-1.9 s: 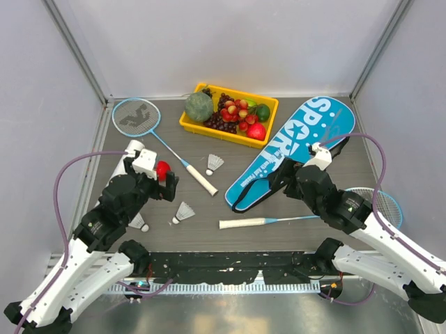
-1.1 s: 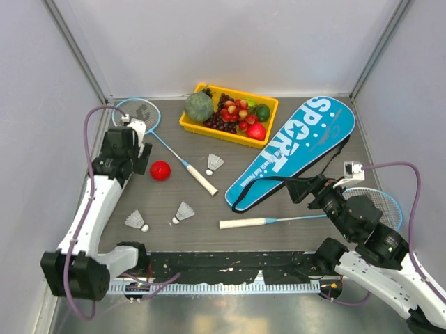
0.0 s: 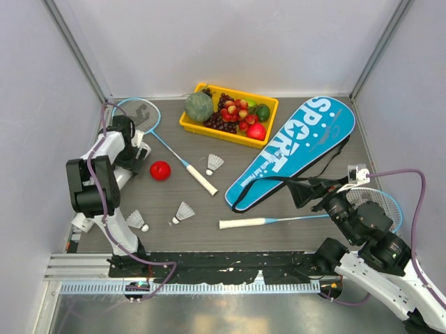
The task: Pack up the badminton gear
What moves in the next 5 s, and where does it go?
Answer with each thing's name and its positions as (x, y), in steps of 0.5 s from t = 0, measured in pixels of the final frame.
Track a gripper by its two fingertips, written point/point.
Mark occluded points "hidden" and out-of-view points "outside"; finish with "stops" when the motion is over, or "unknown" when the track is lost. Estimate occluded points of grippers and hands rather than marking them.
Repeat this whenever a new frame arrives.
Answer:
white shuttlecock tube: (113, 186) (116, 185) (110, 174) (134, 160) (158, 146) (175, 143) (180, 150) (179, 163) (178, 175) (177, 183) (176, 191)
clear round tube lid: (144, 147) (145, 144) (134, 124) (132, 116) (130, 108) (146, 94) (163, 93) (174, 106) (185, 118) (198, 134) (211, 149)
robot's left gripper: (115, 170)/(134, 176) (119, 169)/(133, 173) (111, 153)/(127, 157) (116, 132)/(134, 137) (142, 127)/(158, 136) (172, 138)/(178, 150) (183, 134)/(186, 149) (190, 141)/(191, 151) (186, 161)/(191, 171) (192, 185)/(199, 197) (183, 181)/(192, 194)
robot's right gripper: (288, 180)/(308, 177) (288, 179)/(308, 176) (287, 177)/(308, 175) (266, 166)/(288, 162) (205, 154)/(219, 134) (179, 176)/(187, 152) (173, 176)/(179, 160) (177, 187)/(189, 164) (227, 173)/(246, 154) (243, 137)/(256, 122) (219, 162)/(228, 154)

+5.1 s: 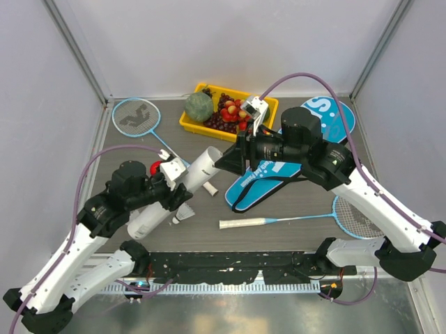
white shuttlecock tube: (176, 193) (174, 193) (174, 193) (169, 190) (164, 185) (152, 182) (138, 182) (140, 182) (144, 185) stops
clear round tube lid: (215, 154) (215, 155) (214, 155) (223, 155) (236, 155) (242, 157) (238, 162) (237, 166) stops
white shuttlecock: hidden hidden hidden hidden hidden (214, 164) (214, 164) (214, 164) (214, 165) (214, 162) (217, 152)
robot's left gripper: (184, 181)/(192, 194) (184, 182)/(193, 195) (184, 182)/(192, 195) (179, 182)/(188, 195) (173, 178)/(183, 191) (150, 169)/(165, 179) (134, 168)/(151, 174) (139, 167)/(155, 174) (146, 168)/(162, 177) (149, 168)/(165, 177) (150, 168)/(166, 177)
robot's right gripper: (216, 164)/(223, 154) (210, 164)/(216, 155) (210, 162)/(212, 159) (223, 149)/(223, 148) (240, 144)/(240, 144) (234, 154)/(235, 154) (229, 160)/(232, 159) (210, 154)/(222, 150) (205, 161)/(216, 156) (206, 164)/(212, 162) (212, 155)/(213, 155)

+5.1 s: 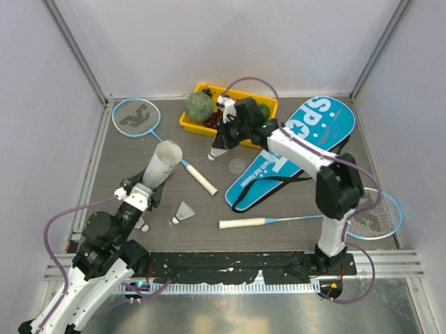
white shuttlecock tube: (148, 184) (153, 181) (159, 181) (161, 182) (162, 182) (162, 182) (162, 183) (162, 183) (162, 185) (161, 185) (155, 177)
white shuttlecock: (217, 151) (214, 130) (206, 135) (202, 143) (198, 150) (196, 153) (195, 156) (198, 158) (198, 161) hidden hidden
robot's left gripper: (151, 168)/(166, 177) (153, 165)/(167, 175) (163, 168)/(175, 180) (167, 169)/(178, 182) (169, 168)/(180, 181) (170, 168)/(181, 181) (170, 166)/(181, 179) (169, 166)/(181, 179) (170, 168)/(182, 181) (171, 168)/(182, 182) (158, 162)/(172, 173)
robot's right gripper: (213, 147)/(214, 146) (213, 122)/(214, 121) (205, 142)/(205, 141) (201, 153)/(201, 152) (194, 160)/(195, 159) (187, 163)/(188, 159) (190, 166)/(199, 151) (201, 159)/(219, 134) (195, 157)/(206, 143) (184, 165)/(197, 147) (195, 163)/(211, 142)

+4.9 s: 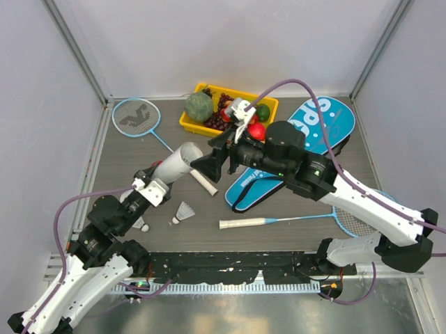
white shuttlecock tube: (157, 178) (136, 167) (130, 175) (128, 180) (128, 183) (137, 186) (153, 189) (159, 190) (161, 189) (159, 187) (145, 179)
white shuttlecock: (183, 213) (183, 213) (183, 213) (183, 213) (185, 200) (195, 178) (210, 155) (199, 167) (196, 171) hidden (174, 153)
robot's left gripper: (162, 164)/(175, 175) (132, 157)/(149, 164) (122, 165)/(139, 169) (122, 172)/(139, 177) (124, 175)/(141, 180) (132, 177)/(148, 185) (154, 179)/(166, 191) (163, 180)/(173, 193) (165, 179)/(175, 193) (165, 179)/(175, 192) (148, 168)/(161, 178)
robot's right gripper: (191, 164)/(207, 143) (198, 176)/(213, 162) (182, 204)/(193, 196) (181, 212)/(185, 209) (183, 205)/(184, 205) (207, 154)/(207, 154) (222, 153)/(222, 152) (203, 173)/(204, 173) (191, 175)/(192, 175) (187, 176)/(191, 169) (202, 178)/(209, 162)

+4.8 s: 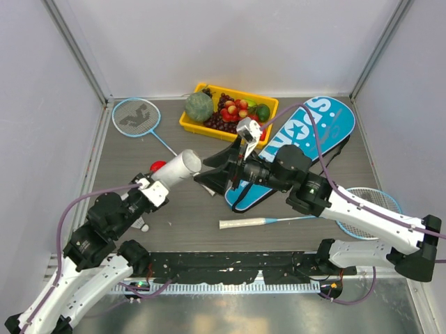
white shuttlecock tube: (156, 183) (128, 172) (103, 170) (89, 174) (89, 175) (86, 177) (97, 174) (110, 172) (118, 171) (116, 176) (116, 178)
white shuttlecock: (190, 161) (148, 140) (107, 138) (84, 144) (82, 145) (77, 148) (94, 142) (113, 137) (126, 133) (122, 139) (122, 144)
white shuttlecock: (137, 221) (137, 221) (137, 221) (137, 221) (137, 221) (134, 223) (154, 219) (174, 214) (190, 210) stops
robot's left gripper: (157, 173)/(169, 185) (126, 159)/(143, 167) (92, 158)/(113, 162) (85, 163)/(107, 167) (86, 164)/(107, 168) (82, 166)/(104, 170) (81, 166)/(103, 170) (103, 161)/(124, 165) (112, 163)/(131, 166) (111, 165)/(130, 169) (111, 167)/(131, 171)
robot's right gripper: (195, 176)/(203, 160) (199, 182)/(209, 169) (159, 190)/(172, 181) (141, 207)/(155, 196) (136, 219)/(152, 207) (133, 225)/(148, 212) (142, 224)/(150, 217) (185, 208)/(194, 207) (183, 208)/(200, 209) (185, 196)/(196, 190) (179, 205)/(186, 198)

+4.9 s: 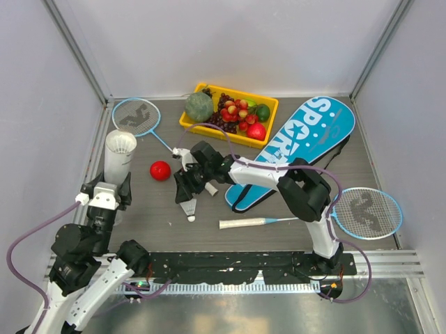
white shuttlecock tube: (116, 178) (122, 180) (141, 180) (159, 182) (164, 185) (166, 187) stops
white shuttlecock: (121, 143) (133, 146) (163, 150) (190, 157) hidden hidden hidden hidden hidden hidden hidden
white shuttlecock: (190, 210) (194, 212) (203, 177) (216, 149) (212, 152) (200, 164) (199, 167) (200, 168) (200, 170) hidden (199, 169)
robot's left gripper: (111, 166)/(130, 170) (116, 167)/(135, 172) (140, 168)/(155, 177) (163, 173)/(175, 184) (167, 175)/(178, 187) (171, 176)/(182, 190) stops
robot's right gripper: (177, 202)/(184, 195) (189, 209)/(190, 208) (193, 183)/(194, 183) (221, 146)/(221, 145) (204, 155)/(204, 155) (192, 169)/(192, 169) (189, 172)/(189, 171) (195, 174)/(205, 159) (205, 162)/(223, 144) (193, 173)/(201, 164) (191, 176)/(205, 160)

